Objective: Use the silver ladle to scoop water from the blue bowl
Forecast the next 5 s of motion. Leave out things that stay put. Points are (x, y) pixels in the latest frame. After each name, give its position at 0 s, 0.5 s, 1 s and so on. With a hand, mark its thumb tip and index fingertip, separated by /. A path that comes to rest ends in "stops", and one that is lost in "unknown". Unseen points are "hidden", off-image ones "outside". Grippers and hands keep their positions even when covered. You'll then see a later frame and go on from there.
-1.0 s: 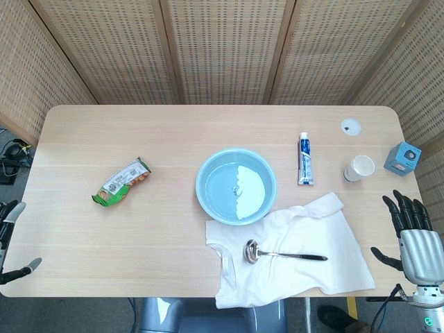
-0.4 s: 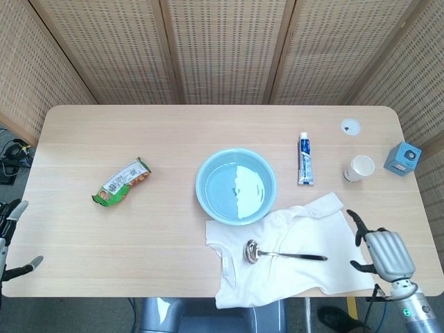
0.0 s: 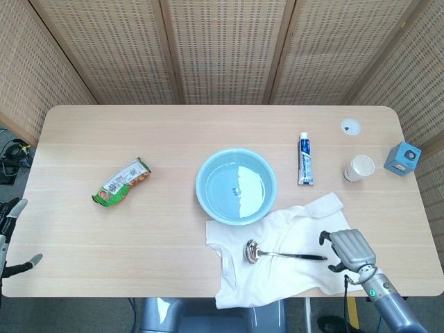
silver ladle: (283, 255) (283, 255) (283, 255) (283, 254) (283, 254) (282, 251) (281, 248) (279, 243) (277, 211) (273, 186) (274, 174)
right robot hand: (329, 267)/(321, 243) (307, 266)/(302, 252) (305, 262)/(302, 251) (303, 260)/(300, 250) (303, 258)/(300, 250) (303, 255)/(301, 250) (303, 253)/(302, 247) (304, 246)/(302, 240) (306, 209)/(303, 204) (305, 173)/(299, 173) (304, 159)/(297, 160)

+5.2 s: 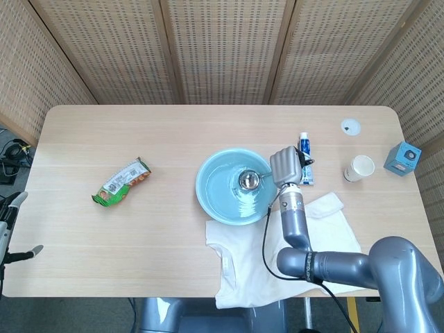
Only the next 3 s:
silver ladle: (275, 172) (273, 176) (266, 186) (263, 190) (267, 182) (273, 175) (279, 170)
right robot hand: (304, 159)/(297, 159) (296, 160)/(290, 162) (291, 168)/(284, 171) (296, 172)/(289, 172) (303, 166)/(295, 166) (311, 160)/(303, 159) (318, 156)/(310, 155)

